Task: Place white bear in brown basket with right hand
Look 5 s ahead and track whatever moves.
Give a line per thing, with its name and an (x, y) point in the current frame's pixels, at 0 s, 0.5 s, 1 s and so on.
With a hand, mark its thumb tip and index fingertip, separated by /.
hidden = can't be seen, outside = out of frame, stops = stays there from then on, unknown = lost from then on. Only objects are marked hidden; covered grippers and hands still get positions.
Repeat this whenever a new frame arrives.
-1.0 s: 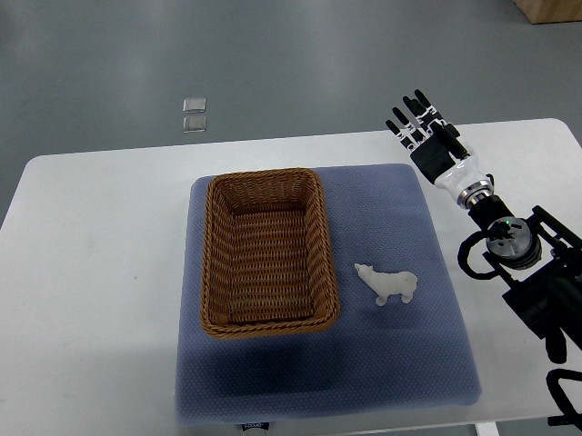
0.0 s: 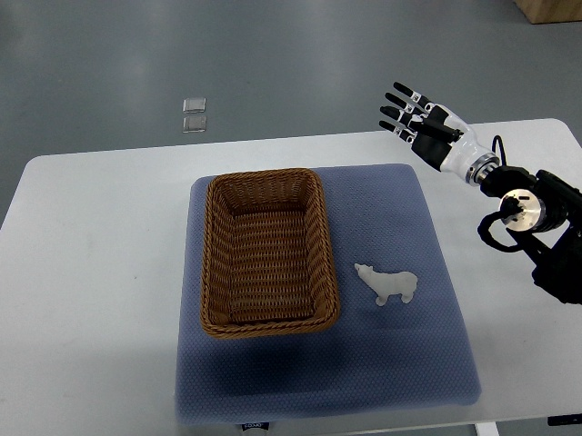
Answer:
white toy bear: (387, 284) (387, 284) (387, 284) (387, 284) (387, 284) (387, 284) (387, 284) (387, 283) (386, 242) (380, 154) (322, 139)
black and white robot hand: (412, 124)/(396, 84) (379, 177)/(356, 125) (385, 203)/(342, 153) (384, 232)/(343, 184) (379, 272)/(335, 220) (388, 291)/(350, 240) (390, 300)/(356, 252) (390, 300)/(365, 261) (386, 255)/(374, 225) (383, 168)/(369, 136) (327, 151)/(310, 120)

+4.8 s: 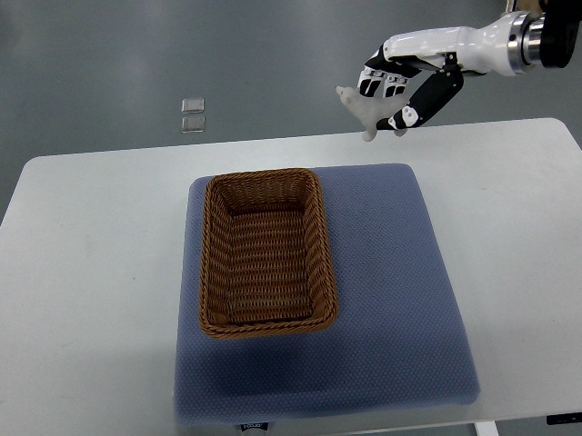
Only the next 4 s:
white toy bear: (373, 112) (243, 181) (235, 239) (243, 240) (249, 241) stops
black and white robot hand: (378, 125)/(361, 90) (248, 192)/(229, 167) (236, 250)/(220, 225) (248, 251)/(222, 215) (259, 230)/(228, 182) (277, 132)/(266, 78) (328, 99)/(342, 68) (368, 92)/(367, 65) (416, 92)/(402, 65)

